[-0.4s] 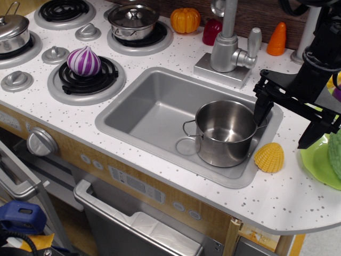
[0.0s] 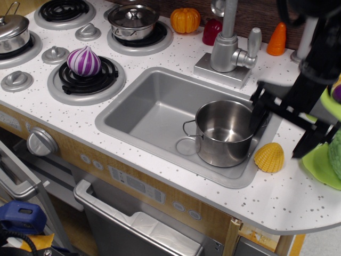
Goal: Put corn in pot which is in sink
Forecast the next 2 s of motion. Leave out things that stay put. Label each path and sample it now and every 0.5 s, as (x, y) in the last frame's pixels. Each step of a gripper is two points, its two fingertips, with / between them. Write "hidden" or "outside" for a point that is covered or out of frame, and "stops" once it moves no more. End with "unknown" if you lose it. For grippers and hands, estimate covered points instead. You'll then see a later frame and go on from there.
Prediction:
yellow toy corn: (269, 158) (269, 158) (264, 154) (243, 131) (222, 107)
black robot gripper: (253, 132)/(296, 157) (246, 146)/(285, 170) (249, 151)/(276, 167) (230, 127)/(251, 143) (210, 102)/(227, 119)

